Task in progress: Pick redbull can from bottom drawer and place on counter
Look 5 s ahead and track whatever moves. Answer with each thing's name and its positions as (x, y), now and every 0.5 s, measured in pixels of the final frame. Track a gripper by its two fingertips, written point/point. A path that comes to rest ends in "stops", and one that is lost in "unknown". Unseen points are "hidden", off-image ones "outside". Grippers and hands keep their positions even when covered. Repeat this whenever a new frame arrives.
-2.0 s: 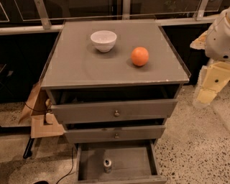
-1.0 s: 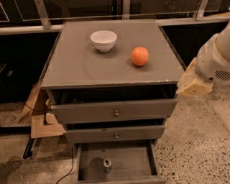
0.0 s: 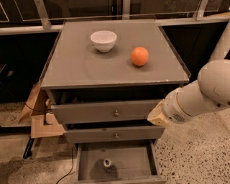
gripper: (148, 120)/(149, 116) (144, 138)/(145, 135) (139, 156)/(141, 153) (135, 170)/(136, 167) (134, 174)/(135, 171) (134, 172)/(134, 169) (132, 168)/(133, 166) (129, 168)/(130, 165) (126, 167)/(127, 165) (123, 167)/(124, 165) (120, 167)/(121, 165)

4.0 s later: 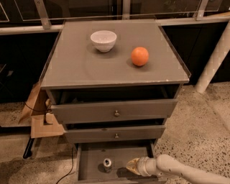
gripper: (126, 167)/(127, 165) (123, 167)/(124, 165) (120, 167)/(121, 165) (117, 168)/(118, 164) (114, 171)/(117, 160) (112, 174)/(116, 156) (108, 174)/(113, 153) (104, 174)/(109, 154) (103, 172)/(106, 156) (102, 170)/(104, 158) (102, 167)/(103, 159)

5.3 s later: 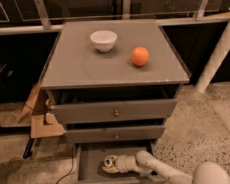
silver Red Bull can: (109, 165) (112, 161) (114, 160) (115, 157) (117, 149) (119, 143) (118, 142) (119, 137) (121, 121) (122, 102) (122, 93)
gripper: (103, 168)/(105, 159) (106, 164)/(109, 154) (107, 162)/(110, 152) (108, 158)/(111, 148) (109, 151)/(113, 141) (110, 144)/(114, 133) (110, 143)/(114, 132) (110, 137)/(115, 127) (110, 120)/(116, 110) (111, 100)/(117, 89) (111, 91)/(117, 80)

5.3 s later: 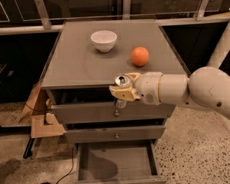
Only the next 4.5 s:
silver Red Bull can: (121, 91) (121, 75) (118, 63) (112, 52) (109, 51) (108, 55) (107, 59) (107, 60) stops
gripper: (110, 88)/(116, 78) (109, 71)/(116, 62) (106, 58)/(112, 49) (100, 47)/(107, 38) (98, 45)/(105, 37) (97, 49)/(104, 41) (96, 52)/(103, 45) (96, 54)/(103, 47) (96, 55)/(102, 47) (93, 59)/(104, 46)

